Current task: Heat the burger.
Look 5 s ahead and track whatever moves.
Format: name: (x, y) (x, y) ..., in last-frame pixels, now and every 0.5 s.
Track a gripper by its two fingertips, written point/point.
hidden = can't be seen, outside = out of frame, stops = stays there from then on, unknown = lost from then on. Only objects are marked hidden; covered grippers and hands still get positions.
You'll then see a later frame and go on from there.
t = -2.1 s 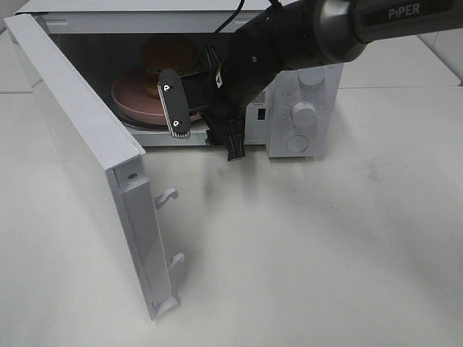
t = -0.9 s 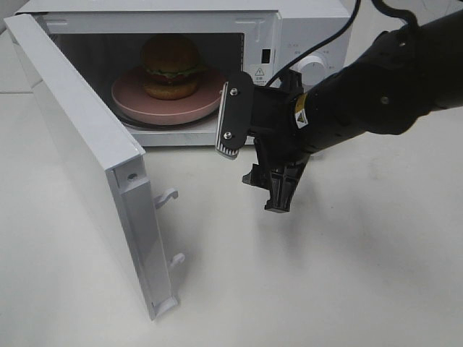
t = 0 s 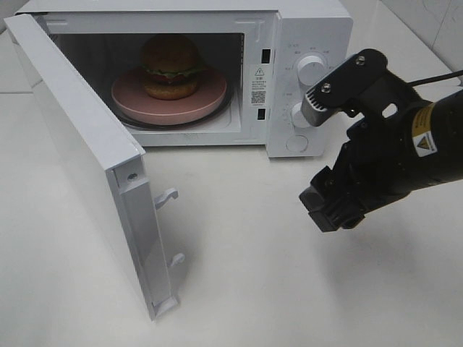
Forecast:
right gripper: (302, 197)/(349, 134) (376, 218)/(435, 140) outside outside outside outside outside outside outside outside outside

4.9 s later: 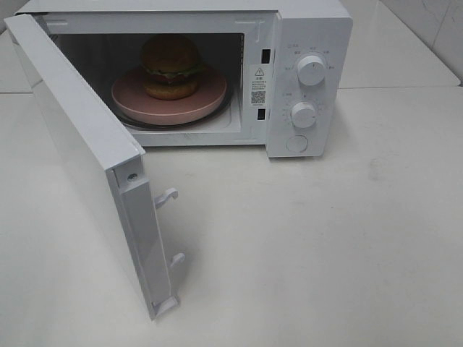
white microwave door: (90, 154) (90, 154) (90, 154) (90, 154) (90, 154) (90, 154) (108, 143) (141, 117) (152, 101) (152, 96) (151, 91)
left gripper: outside outside outside outside outside (31, 123)/(35, 127) (77, 127)/(80, 132) (126, 110)/(130, 114) (161, 94)/(165, 98) (180, 90)/(184, 93) (199, 85)/(203, 88)

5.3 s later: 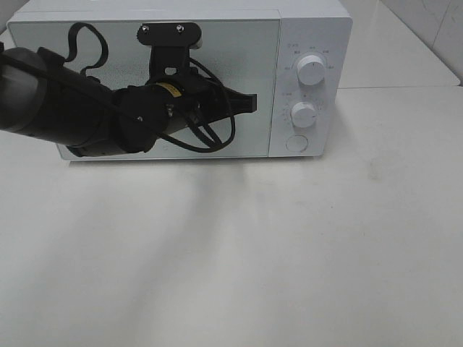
left gripper: (211, 82)/(215, 85) (214, 136)/(220, 140) (217, 190)/(225, 194) (114, 201)/(118, 206) (53, 207)/(54, 213) outside outside outside outside outside outside

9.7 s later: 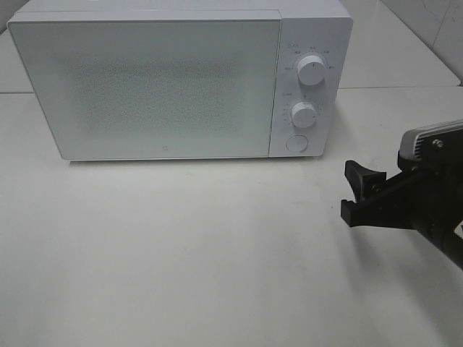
right gripper: (349, 166)/(403, 159) (314, 162)/(369, 158) (304, 129)/(355, 127) (294, 112)/(338, 112) (282, 109)/(326, 109) (276, 111)/(318, 111) (279, 113)/(319, 113) (286, 113)/(317, 113) (291, 113)/(315, 114) (291, 112)/(315, 116) (294, 108)/(313, 120)

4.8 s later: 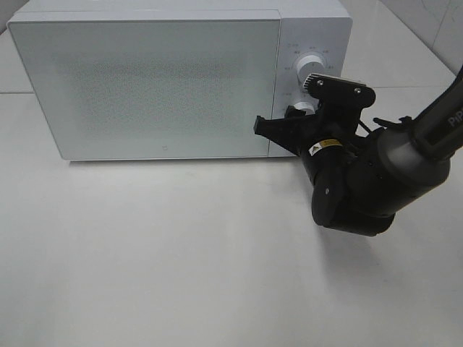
right gripper: (292, 110)/(315, 118) (297, 105)/(309, 124) (301, 103)/(304, 126) (304, 102)/(301, 127) (303, 100)/(299, 129) (300, 96)/(294, 136) (298, 106)/(299, 152) (285, 133)/(294, 135) (291, 184)/(291, 149) (317, 184)/(323, 143) (360, 154)/(377, 125)

